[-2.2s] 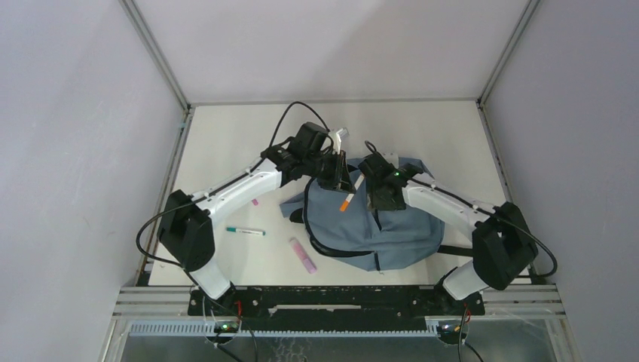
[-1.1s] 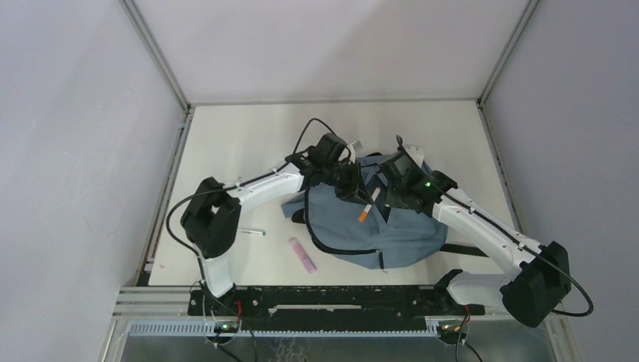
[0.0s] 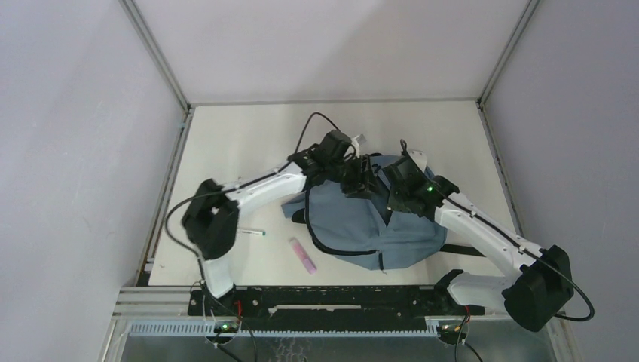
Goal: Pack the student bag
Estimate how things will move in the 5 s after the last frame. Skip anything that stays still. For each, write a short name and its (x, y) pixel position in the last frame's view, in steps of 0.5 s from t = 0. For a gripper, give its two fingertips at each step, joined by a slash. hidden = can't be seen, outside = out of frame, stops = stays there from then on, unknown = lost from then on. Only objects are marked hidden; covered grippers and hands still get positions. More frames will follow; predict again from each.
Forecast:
pink highlighter: (303, 255) (303, 255) (303, 255) (303, 255) (298, 254) (309, 219) (351, 204) (379, 199) (382, 204) stops
robot's left gripper: (372, 197)/(382, 194) (306, 195)/(323, 196) (278, 235)/(297, 232) (293, 250)/(310, 245) (295, 246)/(299, 244) (294, 208)/(298, 207) (353, 192)/(357, 191) (378, 187)/(381, 185) (370, 187)/(384, 183) (288, 161)/(307, 159) (264, 173)/(284, 173)
robot's right gripper: (396, 203)/(396, 203) (409, 204)/(409, 204) (406, 204)/(406, 204) (404, 207)/(404, 207) stops

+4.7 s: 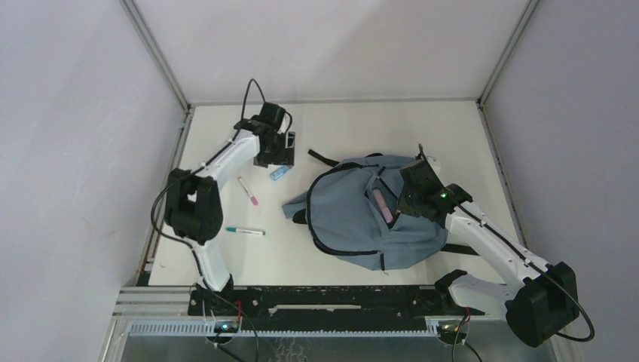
light blue correction tape: (281, 171) (280, 172) (278, 170) (296, 172) (345, 184) (359, 192) (371, 200) (379, 205) stops
robot's left gripper: (268, 166)/(289, 166) (269, 171)/(287, 172) (274, 175)/(282, 176) (274, 166)/(280, 166) (336, 195)/(341, 196) (378, 207)/(383, 205) (377, 205)/(388, 200) (283, 180)/(296, 174) (242, 203)/(257, 195) (249, 199)/(255, 195) (250, 197)/(256, 194)

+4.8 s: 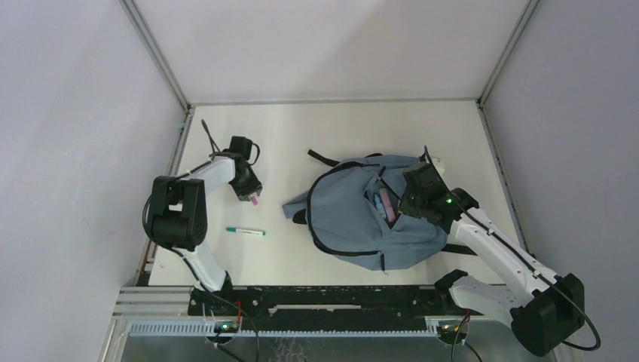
white marker with pink cap: (248, 191) (250, 189) (255, 187) (277, 186) (331, 190) (380, 192) (384, 206) stops
robot's left gripper: (249, 199)/(256, 195) (251, 196)/(256, 193) (258, 194)/(260, 192) (256, 179)/(256, 179) (316, 198)/(316, 198) (378, 203)/(378, 203) (383, 212)/(394, 208) (340, 182)/(349, 179) (244, 230)/(262, 212) (238, 242)/(254, 224) (246, 237)/(256, 225)

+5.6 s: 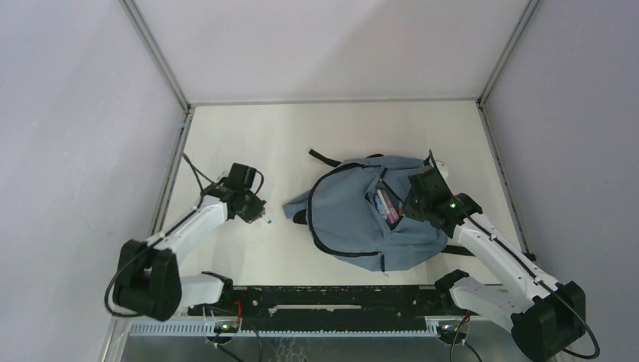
white marker with green cap: (256, 212) (337, 189) (375, 205) (384, 204) stops
robot's left gripper: (262, 213)/(262, 213) (337, 197)/(337, 197) (375, 213)/(375, 213) (387, 208)/(387, 208) (387, 208)/(396, 203) (371, 183)/(379, 181) (345, 176)/(354, 173) (346, 181)/(357, 178) (345, 185)/(356, 182) stops
robot's right gripper: (407, 209)/(407, 209) (407, 209)/(407, 209) (408, 209)/(408, 209) (408, 209)/(408, 209) (409, 210)/(409, 210) (401, 209)/(402, 210) (389, 182)/(399, 186) (380, 168)/(388, 174) (375, 167)/(377, 169) (377, 163)/(382, 168) (376, 171)/(376, 171)

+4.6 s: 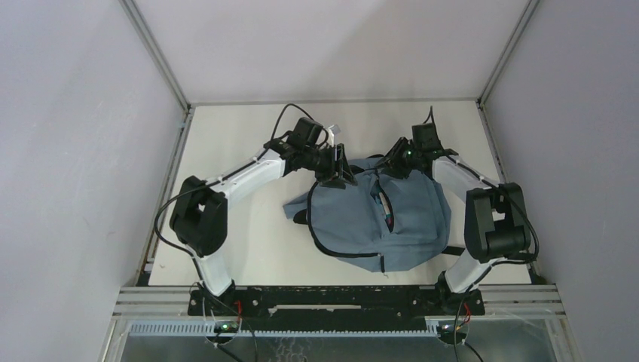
robot's left gripper: (346, 187)/(356, 183) (346, 187)/(356, 183) (348, 189)/(359, 186) (360, 178)/(371, 173) (366, 174)/(376, 169) (373, 173)/(373, 173) (369, 175)/(369, 175) (362, 171)/(372, 166) (369, 179)/(381, 176) stops
robot's right gripper: (377, 165)/(382, 170) (376, 171)/(376, 171) (385, 166)/(385, 166) (383, 174)/(383, 174) (383, 173)/(383, 173) (383, 174)/(383, 174) (388, 186)/(388, 186) (387, 193)/(387, 193) (388, 192)/(388, 192) (385, 189)/(390, 192) (382, 184)/(386, 188)

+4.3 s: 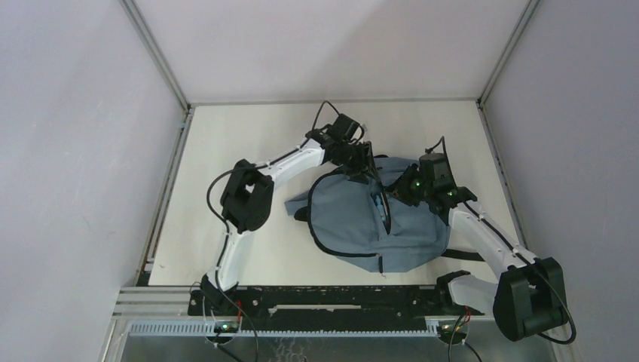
blue-grey backpack: (375, 215) (375, 215) (375, 215) (376, 215) (376, 213) (376, 210) (375, 207) (364, 196) (349, 190) stops
robot's left gripper: (368, 182)/(378, 179) (370, 179)/(379, 176) (370, 179)/(378, 175) (376, 176)/(376, 176) (381, 170)/(381, 170) (380, 166)/(380, 166) (377, 166)/(377, 166) (357, 158)/(357, 158) (334, 177)/(336, 175) (327, 181)/(336, 180) (305, 179)/(316, 177)
robot's right gripper: (386, 191)/(390, 193) (382, 186)/(387, 190) (382, 188)/(382, 188) (385, 186)/(385, 186) (389, 192)/(389, 192) (388, 227)/(388, 227) (390, 242)/(394, 245) (399, 237)/(403, 241) (397, 188)/(402, 192) (397, 173)/(406, 179) (399, 194)/(409, 200)

